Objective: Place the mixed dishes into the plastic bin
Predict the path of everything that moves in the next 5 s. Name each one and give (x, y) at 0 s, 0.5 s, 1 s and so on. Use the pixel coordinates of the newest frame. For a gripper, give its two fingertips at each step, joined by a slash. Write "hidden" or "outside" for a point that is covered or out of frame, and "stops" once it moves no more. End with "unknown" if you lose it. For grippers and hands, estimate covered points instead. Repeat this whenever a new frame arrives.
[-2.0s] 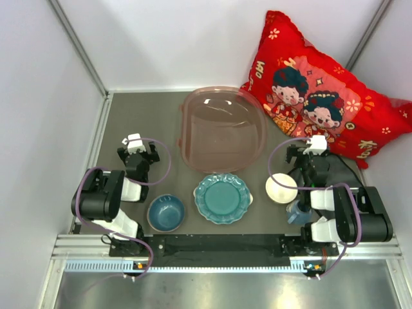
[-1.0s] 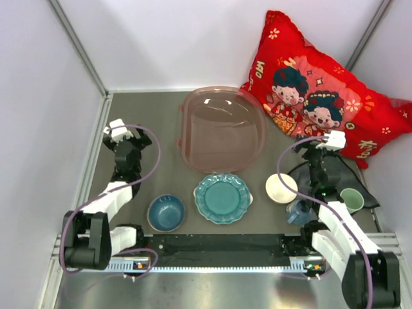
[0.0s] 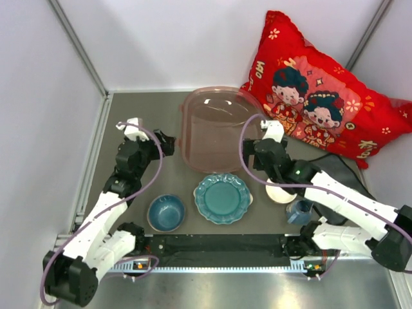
robot's left gripper: (154, 141)/(174, 137) (152, 148)/(170, 144) (159, 156)/(178, 156) (179, 170)/(198, 174) (189, 192)/(207, 198) (190, 194)/(209, 200) (191, 194)/(210, 200) (191, 195)/(210, 200) (192, 195)/(210, 200) (192, 195)/(210, 200) (196, 197)/(214, 202)
robot's right gripper: (243, 155)/(267, 154) (260, 159)/(285, 161) (238, 183)/(260, 182) (232, 196)/(251, 197) (240, 198)/(255, 200) (236, 202)/(248, 206) (233, 207)/(244, 212) (234, 209)/(243, 214) (237, 212)/(241, 213) (243, 212)/(243, 213) (248, 211)/(248, 212)

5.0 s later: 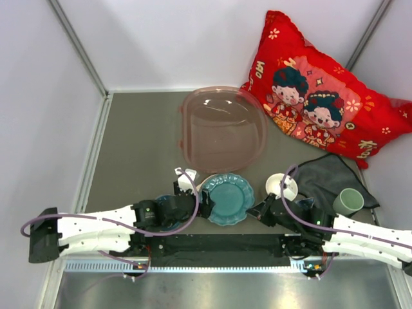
robot's left gripper: (196, 197)/(214, 202) (202, 200)/(219, 207) (206, 199)/(223, 205) (208, 200)/(224, 206) (208, 202)/(224, 208) (208, 203)/(224, 209) (208, 203)/(224, 209) (207, 203)/(223, 210) (203, 197)/(220, 204) stops
robot's right gripper: (248, 211)/(248, 212) (250, 211)/(251, 212) (251, 210)/(254, 212) (250, 210)/(255, 213) (249, 207)/(254, 211) (248, 206)/(253, 210) (244, 206)/(248, 208) (245, 206)/(245, 206) (249, 206)/(249, 206) (256, 204)/(256, 205) (259, 205)/(259, 206)

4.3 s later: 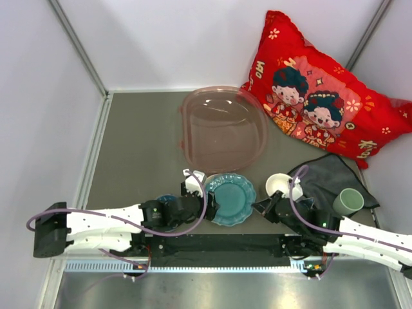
teal scalloped plate: (229, 200) (231, 200) (234, 200) (235, 200) (236, 200) (236, 200) (236, 200) (237, 200) (237, 203) (236, 204) (209, 191)
robot's left gripper: (202, 198)/(218, 205) (201, 200)/(218, 207) (205, 201)/(222, 207) (207, 201)/(223, 207) (207, 201)/(223, 208) (207, 201)/(223, 208) (207, 202)/(223, 208) (207, 188)/(225, 195) (194, 182)/(214, 189) (177, 171)/(198, 175) (164, 165)/(186, 168)
robot's right gripper: (253, 205)/(253, 205) (258, 205)/(258, 205) (259, 205)/(259, 205) (256, 203)/(261, 207) (252, 204)/(259, 209) (248, 204)/(253, 207) (251, 205)/(251, 206) (252, 206)/(252, 206) (254, 206)/(255, 207) (254, 205)/(255, 206) (235, 193)/(236, 193)

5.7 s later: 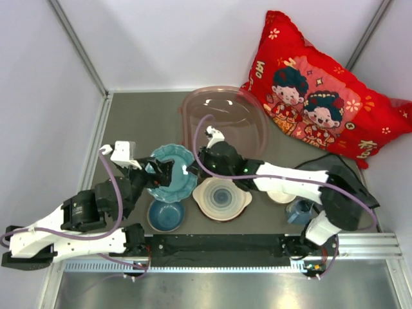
teal scalloped plate: (170, 173) (149, 172) (137, 173) (137, 176) stops
robot's left gripper: (149, 158)/(173, 160) (143, 156)/(167, 157) (142, 156)/(165, 157) (142, 156)/(165, 157) (142, 156)/(165, 157) (140, 158)/(163, 158) (141, 158)/(163, 159) (141, 158)/(163, 159) (142, 159)/(165, 160) (140, 158)/(162, 158) (151, 159)/(175, 161)
robot's right gripper: (188, 168)/(188, 168) (155, 160)/(156, 160) (153, 169)/(154, 169) (152, 172)/(154, 172) (146, 168)/(151, 168) (143, 170)/(155, 170) (145, 171)/(159, 169) (150, 169)/(165, 164) (147, 165)/(162, 158) (164, 160)/(180, 153) (211, 165)/(228, 161)

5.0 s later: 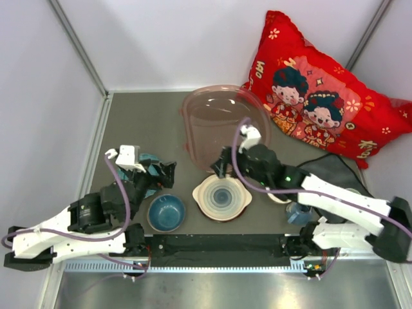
cream dish with blue rings: (222, 197) (222, 197) (222, 197) (222, 197) (222, 197) (226, 199) (230, 200) (235, 201) (241, 201) (244, 202) (247, 201)
robot's left gripper: (152, 159)/(175, 161) (173, 165)/(196, 170) (176, 166)/(199, 171) (176, 166)/(199, 171) (175, 167)/(198, 171) (178, 168)/(200, 172) (179, 169)/(201, 173) (185, 172)/(206, 177) (188, 182)/(209, 186) (195, 188)/(214, 192) (199, 193)/(218, 197)
robot's right gripper: (211, 165)/(228, 161) (241, 192)/(253, 193) (243, 199)/(254, 201) (242, 200)/(252, 202) (244, 201)/(248, 202) (250, 199)/(253, 200) (254, 199)/(256, 200) (260, 198)/(261, 199) (266, 199)/(267, 199) (270, 199)/(271, 200) (272, 196)/(273, 196)

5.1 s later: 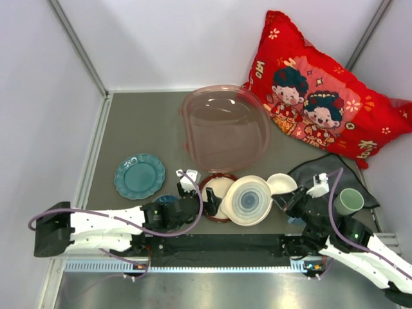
cream dish with blue rings: (248, 201) (249, 201) (250, 201) (251, 201) (252, 201) (252, 201) (251, 200) (251, 200) (252, 200) (245, 189) (234, 176)
robot's left gripper: (201, 195)/(220, 199) (208, 200)/(226, 204) (219, 202)/(233, 207) (223, 202)/(235, 206) (224, 202)/(235, 206) (224, 202)/(235, 206) (224, 202)/(235, 206) (222, 202)/(236, 207) (213, 177)/(232, 183) (177, 171)/(201, 175) (152, 161)/(176, 163)
robot's right gripper: (273, 195)/(274, 196) (275, 196)/(275, 196) (275, 196)/(276, 196) (275, 195)/(278, 197) (270, 194)/(278, 199) (265, 197)/(273, 202) (262, 200)/(267, 204) (263, 202)/(266, 204) (265, 202)/(268, 203) (263, 190)/(267, 191) (236, 166)/(240, 166)

